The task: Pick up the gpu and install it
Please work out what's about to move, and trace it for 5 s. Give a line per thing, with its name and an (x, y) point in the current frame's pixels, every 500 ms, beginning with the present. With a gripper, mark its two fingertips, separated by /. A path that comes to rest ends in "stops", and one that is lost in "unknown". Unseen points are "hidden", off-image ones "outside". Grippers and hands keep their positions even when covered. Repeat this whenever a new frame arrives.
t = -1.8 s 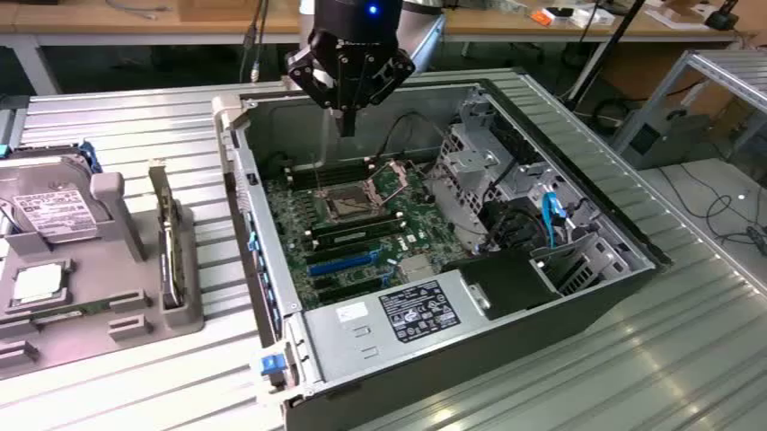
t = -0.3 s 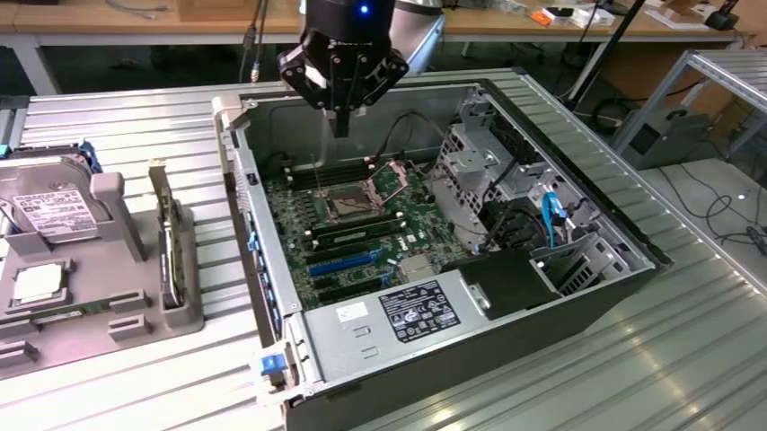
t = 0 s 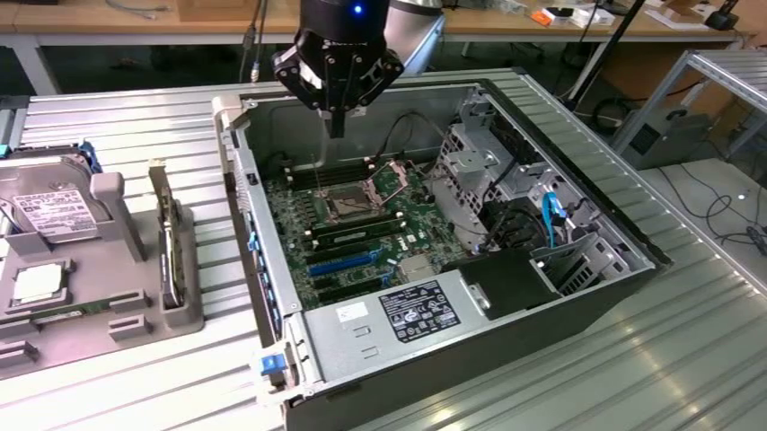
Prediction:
gripper: (332, 132)/(332, 132) (328, 133)/(327, 133) (322, 133)/(322, 133) (317, 134)/(317, 134) (313, 134)/(312, 134) (308, 135)/(308, 135) (305, 135)/(304, 135) (302, 136)/(301, 136) (297, 136)/(297, 136) (294, 137)/(293, 137) (290, 137)/(289, 137)

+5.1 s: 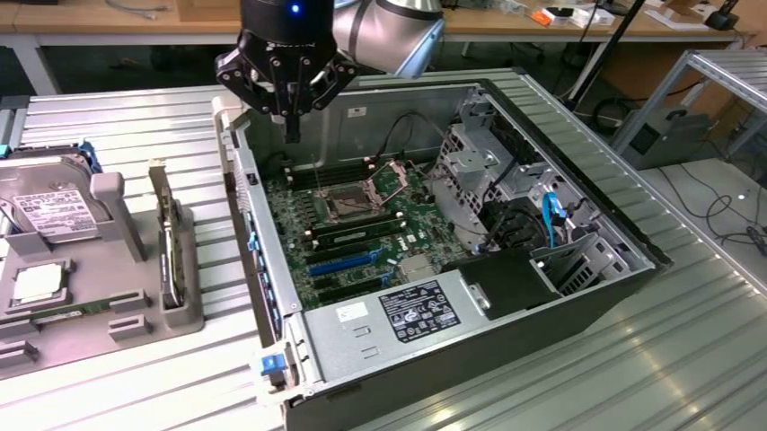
gripper: (289, 137)/(288, 137) (285, 138)/(284, 138) (281, 138)/(280, 138) (275, 139)/(275, 139) (270, 139)/(270, 139) (265, 140)/(264, 140) (260, 141)/(259, 141) (256, 141)/(255, 141) (253, 142)/(252, 142) (246, 142)/(246, 142) (238, 143)/(238, 143)

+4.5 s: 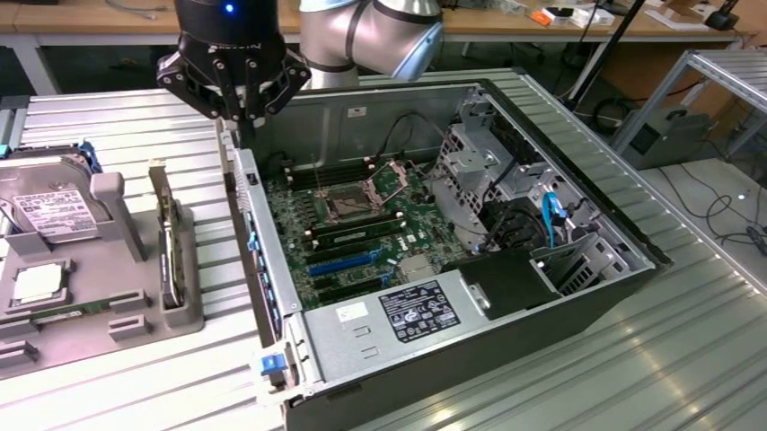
gripper: (246, 142)/(246, 142) (238, 143)/(238, 143) (231, 144)/(231, 144) (224, 145)/(223, 145) (217, 146)/(216, 146) (212, 146)/(212, 146) (205, 147)/(204, 147) (192, 149)/(191, 149) (182, 150)/(182, 150) stops

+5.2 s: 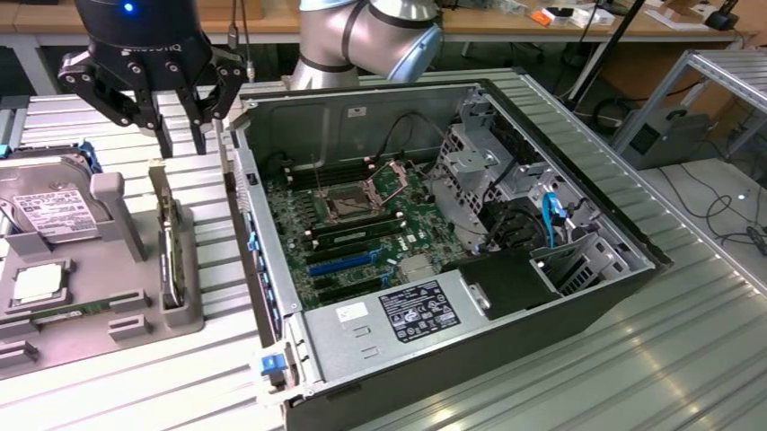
gripper: (191, 149)/(173, 151) (197, 149)/(167, 151) (196, 152)/(166, 154) (192, 154)/(163, 156) (190, 155)/(160, 158) (188, 158)/(159, 160) (186, 160)/(157, 163) (184, 162)/(155, 165) stops

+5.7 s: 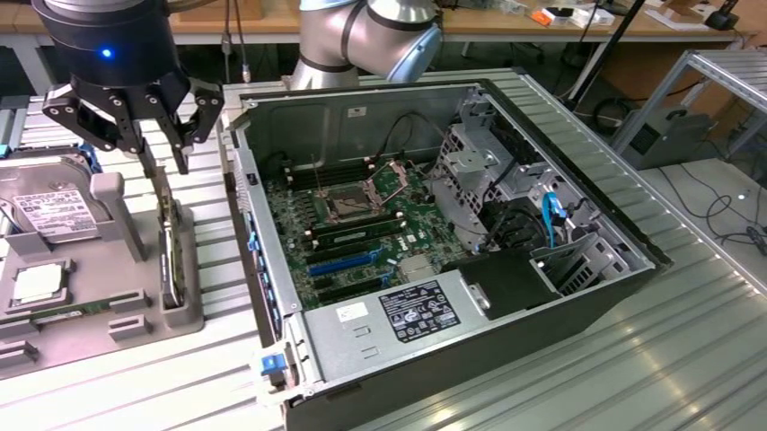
gripper: (179, 168)/(150, 171) (179, 169)/(150, 171) (178, 170)/(150, 173) (178, 173)/(149, 175) (178, 174)/(150, 177) (179, 176)/(150, 178) (179, 177)/(151, 180) (179, 178)/(151, 181) stops

